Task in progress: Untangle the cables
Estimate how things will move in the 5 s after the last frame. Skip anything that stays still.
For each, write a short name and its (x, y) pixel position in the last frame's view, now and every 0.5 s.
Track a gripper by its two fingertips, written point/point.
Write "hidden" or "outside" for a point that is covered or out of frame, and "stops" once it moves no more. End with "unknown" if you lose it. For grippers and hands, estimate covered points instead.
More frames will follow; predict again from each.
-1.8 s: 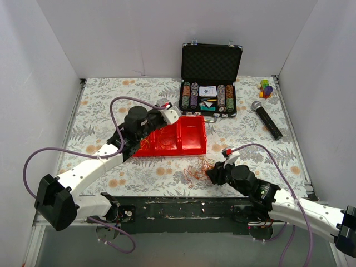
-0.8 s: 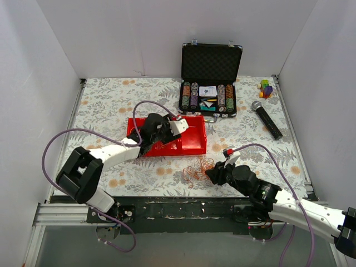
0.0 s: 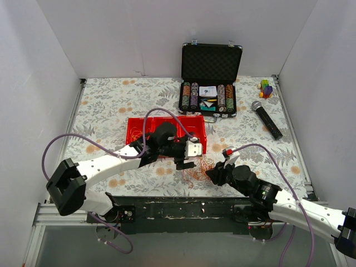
orange cable: (198, 172) (198, 172) (198, 172) (198, 172) (199, 169) (201, 166) (203, 159) (201, 122) (189, 92) (173, 82) (172, 87)
white cable: (199, 170) (199, 170) (199, 170) (199, 170) (199, 170) (198, 171) (196, 173) (193, 170) stops
white cable: (200, 169) (200, 169) (200, 169) (200, 169) (200, 169) (198, 171) (196, 173) (193, 171) stops
robot's left gripper: (197, 148)/(196, 166) (203, 163)/(201, 171) (203, 168)/(201, 173) (204, 166)/(203, 167) (212, 142)/(212, 143) (215, 123)/(216, 125) (221, 114)/(221, 115) (217, 62)/(218, 64) (185, 13)/(188, 16) outside (162, 41)/(164, 43)
robot's right gripper: (206, 171)/(209, 170) (207, 171)/(209, 169) (206, 170)/(209, 169) (207, 169)/(209, 168) (208, 171)/(210, 171) (207, 169)/(214, 165) (198, 156)/(207, 151) (194, 159)/(202, 154) (198, 169)/(204, 165) (201, 173)/(207, 170) (200, 165)/(206, 161)

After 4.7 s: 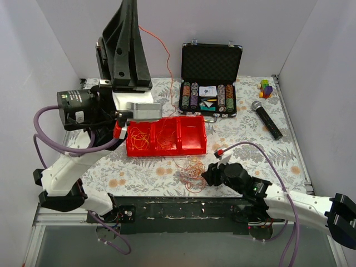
orange cable: (167, 81) (177, 92) (181, 93) (147, 84) (154, 89) (159, 92) (165, 102) (168, 115) (167, 124) (166, 129) (165, 132)
robot's left gripper: outside (180, 50)/(181, 52) (166, 33)/(168, 34) (137, 3)/(139, 3) (145, 9)/(147, 10) (155, 13)/(157, 14) (171, 33)/(172, 34) (173, 53)/(174, 54) (170, 89)/(171, 90) (150, 86)/(151, 87) (150, 108)/(150, 109)
robot's right gripper: (202, 174)/(208, 170) (198, 161)/(205, 157) (198, 165)/(205, 161) (199, 166)/(205, 162) (199, 167)/(205, 163) (199, 166)/(205, 162) (200, 165)/(206, 161) (201, 168)/(207, 164) stops

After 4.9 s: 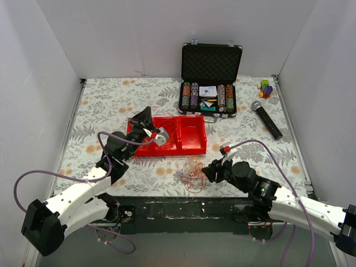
white cable: (192, 171) (192, 171) (192, 171) (192, 171) (192, 171) (192, 171) (192, 171) (192, 171) (192, 171) (194, 166) (202, 148)
robot's left gripper: (149, 107)/(150, 107) (135, 101)/(136, 102) (150, 112)/(150, 113) (170, 125)/(170, 126) (167, 135)/(167, 136) (170, 109)/(173, 124) (187, 143)/(185, 163) (184, 166)/(182, 174) (183, 172)/(183, 174) (192, 160)/(192, 161) (203, 131)/(203, 132)
robot's right gripper: (202, 169)/(208, 165) (202, 169)/(208, 165) (202, 169)/(208, 166) (202, 169)/(208, 166) (202, 169)/(209, 165) (203, 169)/(209, 166) (203, 169)/(209, 165) (204, 170)/(210, 167) (201, 165)/(208, 162) (189, 165)/(195, 160) (190, 172)/(196, 168)

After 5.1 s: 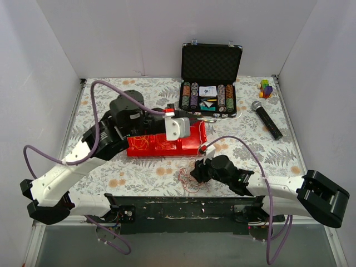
white cable: (205, 142) (208, 109) (211, 82) (206, 74) (199, 64) (185, 42) (204, 76) (211, 100) (207, 96) (207, 98) (202, 110)
white cable: (190, 174) (192, 174) (195, 172) (196, 172) (197, 172) (198, 172) (204, 172) (209, 172) stops
orange and yellow cable tangle: (190, 178) (192, 178) (195, 178) (196, 178) (197, 178) (198, 177) (204, 179) (208, 181) stops
robot's left gripper: (203, 118)/(204, 119) (208, 69)/(208, 71) (208, 20)/(210, 22) outside outside outside (198, 55)/(199, 56) (199, 77)/(199, 78) (203, 58)/(204, 59) (201, 71)/(202, 72) (200, 79)/(200, 80)
robot's right gripper: (190, 172)/(196, 168) (193, 173)/(199, 170) (200, 175)/(205, 173) (203, 175)/(203, 175) (202, 171)/(202, 171) (203, 170)/(203, 170) (210, 173)/(210, 173) (213, 173)/(213, 173) stops

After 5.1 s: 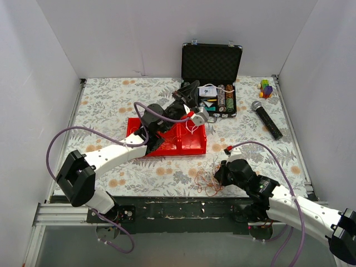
white cable: (201, 111) (197, 123) (191, 129) (192, 130) (186, 131) (190, 132) (194, 132) (192, 135) (192, 136) (192, 136) (192, 140)
white cable: (209, 172) (209, 172) (209, 172) (209, 172) (209, 172) (209, 172) (209, 172) (209, 171) (208, 170) (207, 168) (205, 164)
robot's left gripper: (199, 82)/(199, 83) (198, 98)/(199, 99) (188, 127)/(188, 128) (184, 125)/(184, 126) (174, 124)/(174, 125) (186, 122)/(186, 123) (198, 132)/(197, 134) (205, 121)/(204, 141) (211, 147)/(209, 163) (213, 150)/(212, 161) (212, 153)/(212, 154)
robot's right gripper: (214, 175)/(214, 175) (214, 175)/(214, 175) (214, 174)/(214, 174) (215, 174)/(215, 174) (215, 175)/(215, 175) (215, 175)/(215, 175) (215, 174)/(215, 174) (213, 171)/(213, 171) (211, 169)/(211, 169) (210, 167)/(210, 167) (210, 166)/(210, 166)

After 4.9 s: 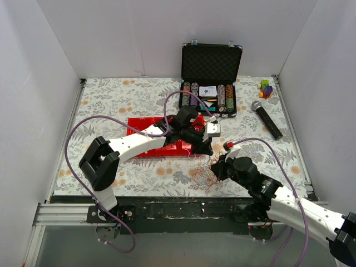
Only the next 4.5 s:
white cable: (205, 166) (205, 149) (206, 121) (199, 82) (182, 90) (189, 77) (194, 79) (197, 84) (193, 89) (196, 93)
orange and yellow cable tangle: (206, 176) (209, 175) (212, 173) (213, 177) (207, 187) (207, 188) (207, 185) stops
robot's left gripper: (213, 154)/(213, 155) (214, 131)/(214, 132) (214, 76)/(214, 78) (182, 2)/(184, 4) outside outside (190, 12)/(192, 13) (194, 15)/(196, 17) (197, 16)/(199, 17) (201, 19)/(203, 21)
robot's right gripper: (210, 166)/(210, 166) (211, 170)/(211, 170) (208, 168)/(208, 168) (213, 175)/(213, 175) (212, 173)/(212, 173) (215, 173)/(217, 173) (208, 161)/(218, 158) (193, 149)/(202, 141) (177, 140)/(185, 131) (178, 135)/(186, 126)

